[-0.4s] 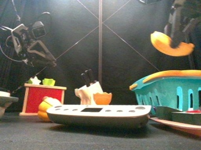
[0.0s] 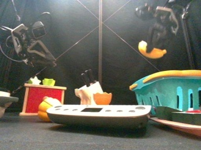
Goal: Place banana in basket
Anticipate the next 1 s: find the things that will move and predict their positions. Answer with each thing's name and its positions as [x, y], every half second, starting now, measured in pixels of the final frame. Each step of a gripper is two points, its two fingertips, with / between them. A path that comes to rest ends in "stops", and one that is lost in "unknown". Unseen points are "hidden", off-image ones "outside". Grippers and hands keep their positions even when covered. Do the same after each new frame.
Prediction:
yellow banana: [151, 52] [166, 80] hidden
left gripper: [55, 65]/[56, 64] [64, 51]/[65, 49] [64, 51]/[65, 49]
right gripper: [148, 53]/[153, 50] [163, 81]/[169, 80] [164, 88]/[172, 87]

